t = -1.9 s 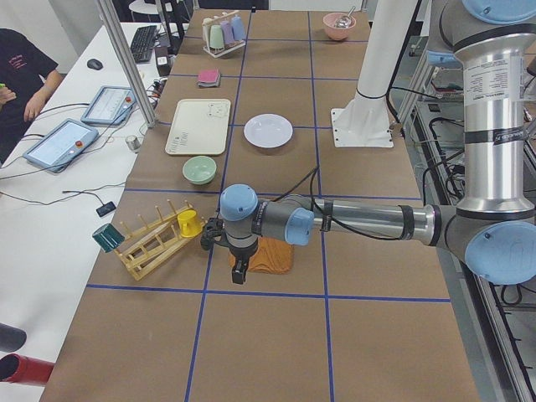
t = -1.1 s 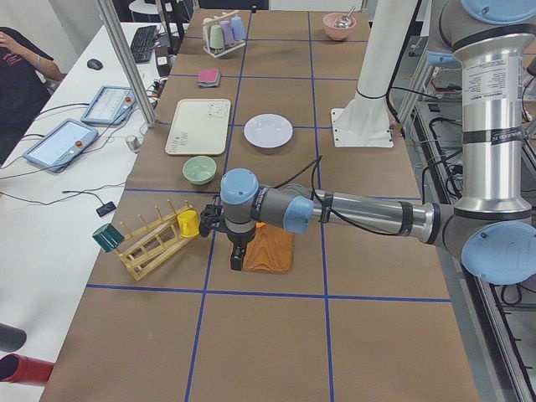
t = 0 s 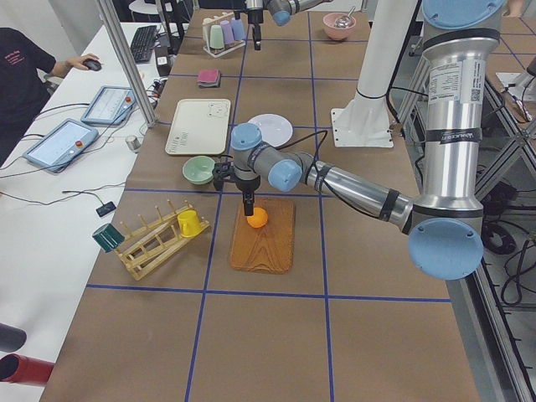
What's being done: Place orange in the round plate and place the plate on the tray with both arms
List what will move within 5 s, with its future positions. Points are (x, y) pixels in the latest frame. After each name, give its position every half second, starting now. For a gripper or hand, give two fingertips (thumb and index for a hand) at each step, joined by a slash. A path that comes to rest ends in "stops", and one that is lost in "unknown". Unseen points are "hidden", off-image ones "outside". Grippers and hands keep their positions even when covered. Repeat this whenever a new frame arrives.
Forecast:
orange: (257, 218) (257, 218) (257, 218) (257, 217) (257, 216) (257, 214) (256, 190) (256, 153) (260, 127) (266, 120) (269, 123)
left gripper: (249, 216)/(250, 208) (249, 219)/(250, 210) (250, 222)/(251, 211) (251, 224)/(253, 213) (256, 224)/(257, 212) (260, 224)/(260, 212) (258, 200)/(258, 187) (260, 162)/(258, 150) (265, 136)/(262, 124) (269, 127)/(267, 117) (266, 125)/(268, 118)
right gripper: (257, 50)/(257, 46) (258, 58)/(258, 53) (258, 65)/(258, 60) (259, 71)/(259, 66) (259, 72)/(259, 67) (259, 73)/(259, 68) (260, 79)/(260, 74) (264, 89)/(264, 84) (267, 98)/(267, 93) (269, 106)/(269, 101) (270, 111)/(270, 105)
hand on the right: (89, 69)/(100, 60) (86, 70)/(97, 62) (83, 71)/(95, 65) (81, 72)/(93, 66) (80, 72)/(92, 67) (80, 72)/(90, 67) (86, 67)/(97, 63) (121, 41)/(131, 39) (138, 30)/(148, 30) (136, 33)/(146, 32) (132, 34)/(142, 33)

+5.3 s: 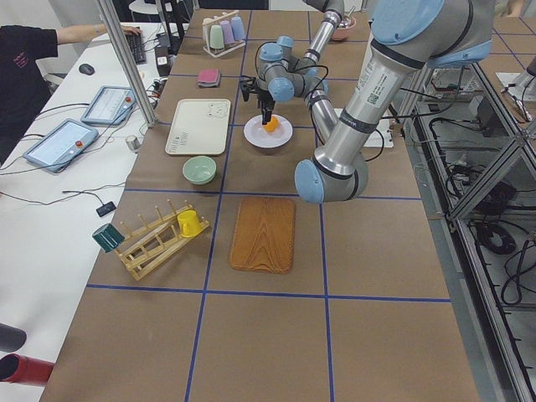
orange: (271, 124) (273, 127) (274, 130) (275, 134) (275, 138) (265, 140) (252, 134) (237, 126) (221, 121) (204, 116) (200, 115)
white round plate: (268, 131) (268, 131) (268, 131) (268, 133) (267, 135) (267, 134) (256, 127) (240, 120) (226, 118) (211, 116) (206, 115)
left gripper: (265, 125)/(268, 118) (263, 127)/(266, 119) (261, 128)/(264, 120) (259, 129)/(261, 122) (256, 130)/(258, 123) (251, 134)/(254, 126) (247, 140)/(249, 132) (244, 144)/(246, 137) (242, 146)/(244, 139) stops
right gripper: (271, 113)/(271, 108) (271, 116)/(271, 112) (270, 118)/(270, 114) (270, 118)/(270, 114) (270, 117)/(270, 114) (269, 116)/(269, 113) (261, 110)/(261, 106) (251, 104)/(250, 101) (240, 103)/(239, 100) (229, 103)/(228, 99) (228, 99)/(226, 95)
hand on the right: (130, 34)/(140, 33) (71, 69)/(75, 73) (33, 94)/(33, 101) (35, 99)/(35, 106) (37, 105)/(38, 111) stops

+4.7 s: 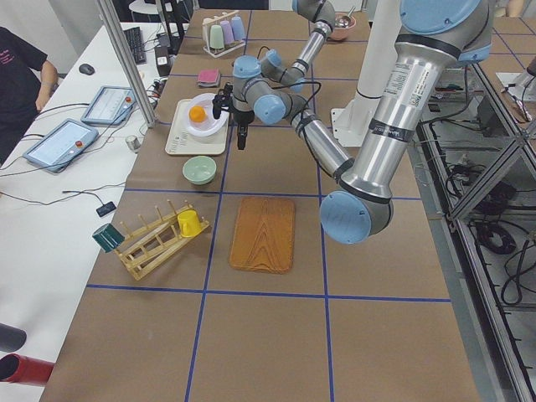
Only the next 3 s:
orange: (198, 114) (202, 115) (205, 116) (206, 116) (207, 116) (210, 116) (212, 116)
left gripper: (240, 150)/(242, 142) (241, 150)/(242, 143) (241, 151)/(243, 144) (237, 162)/(239, 155) (235, 182)/(237, 175) (236, 216)/(239, 208) (237, 234)/(240, 226)
right gripper: (224, 102)/(223, 99) (230, 96)/(228, 92) (236, 90)/(234, 85) (238, 77)/(237, 72) (240, 70)/(240, 64) outside outside

